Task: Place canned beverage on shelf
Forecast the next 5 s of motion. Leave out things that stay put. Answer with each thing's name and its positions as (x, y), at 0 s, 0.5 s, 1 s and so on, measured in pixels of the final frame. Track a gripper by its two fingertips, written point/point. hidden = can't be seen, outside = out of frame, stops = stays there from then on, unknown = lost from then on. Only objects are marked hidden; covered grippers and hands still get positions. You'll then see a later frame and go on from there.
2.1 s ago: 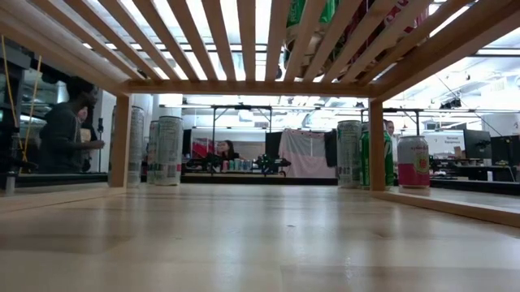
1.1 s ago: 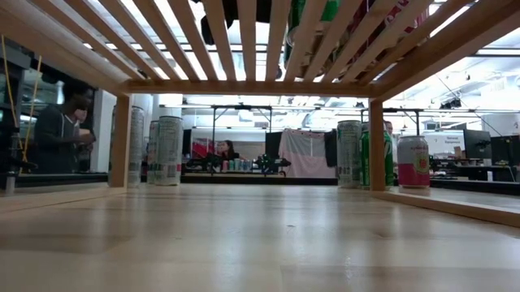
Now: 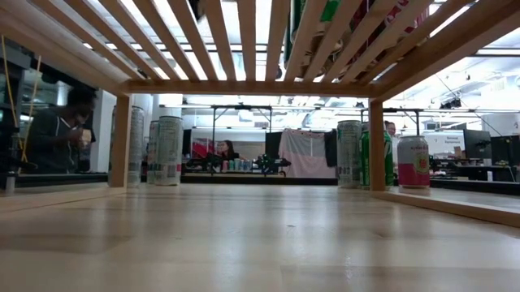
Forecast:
green soda can: (377, 156) (377, 156) (377, 156) (380, 147) (385, 132) (379, 96) (357, 28) hidden hidden hidden hidden
right gripper: outside outside (363, 130)/(392, 135) (367, 123)/(394, 126) (372, 111)/(398, 112) (367, 77)/(393, 77) (344, 11)/(373, 10) outside outside outside outside

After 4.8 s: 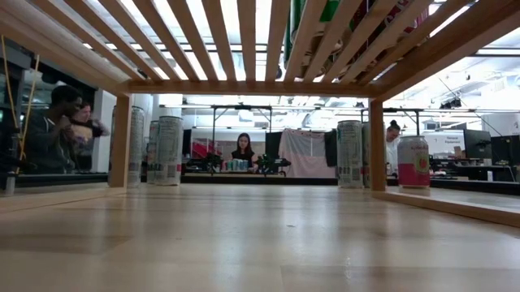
left gripper: outside outside outside outside outside outside outside outside (114, 41)/(170, 36) (101, 84)/(150, 79) (111, 112)/(146, 110)

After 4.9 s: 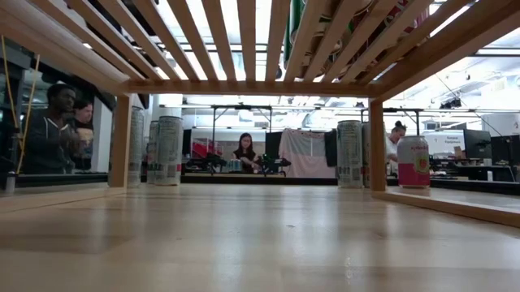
tall silver can: (128, 147) (128, 147) (129, 147) (130, 146) (132, 142) (149, 122) (190, 77) (231, 32) (247, 13) (247, 12) (246, 8)
left gripper: (110, 110)/(147, 108) (114, 118)/(142, 115) (117, 116)/(136, 114) (117, 115)/(136, 113) (118, 112)/(136, 108) (134, 95)/(153, 90) (172, 56)/(194, 53) (211, 17)/(235, 15) outside outside outside

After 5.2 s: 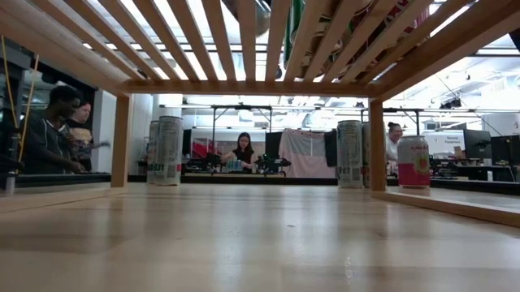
tall silver can: (245, 6) (243, 5) (240, 5) (240, 6) (241, 7) (242, 9) (243, 10) (248, 17) (257, 28) (256, 33) (255, 34)

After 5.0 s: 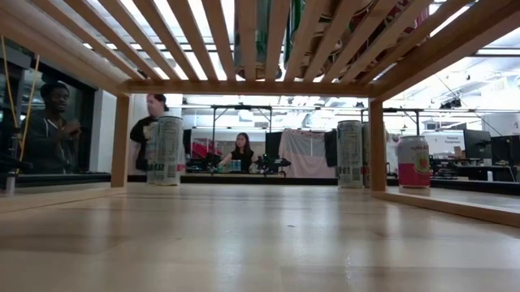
tall silver can: (168, 151) (168, 151) (168, 151) (168, 151) (168, 151) (168, 151) (155, 133) (158, 139) (168, 146) (166, 146) (164, 147)
left gripper: outside outside (164, 35)/(197, 28) (154, 86)/(186, 83) (158, 119)/(183, 117) (158, 121)/(182, 119) (143, 102)/(168, 101) (142, 110)/(170, 106) (151, 120)/(179, 112) stops

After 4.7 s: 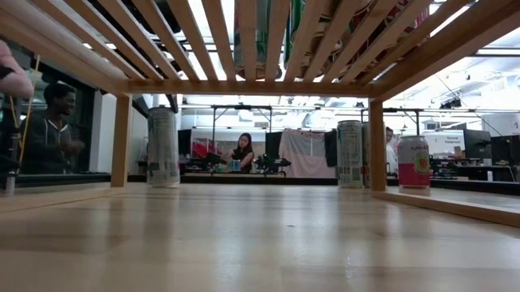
tall silver can: (163, 147) (164, 147) (166, 148) (168, 148) (167, 148) (167, 148) (167, 148) (166, 146) (171, 136) (197, 94) (222, 52)
left gripper: (148, 118)/(176, 113) (151, 116)/(180, 112) (156, 114)/(184, 110) (157, 101)/(188, 97) (154, 85)/(187, 83) (158, 95)/(182, 93) (163, 114)/(179, 112) (163, 119)/(173, 116) (167, 115)/(175, 112) (188, 77)/(203, 73) (210, 38)/(231, 34)

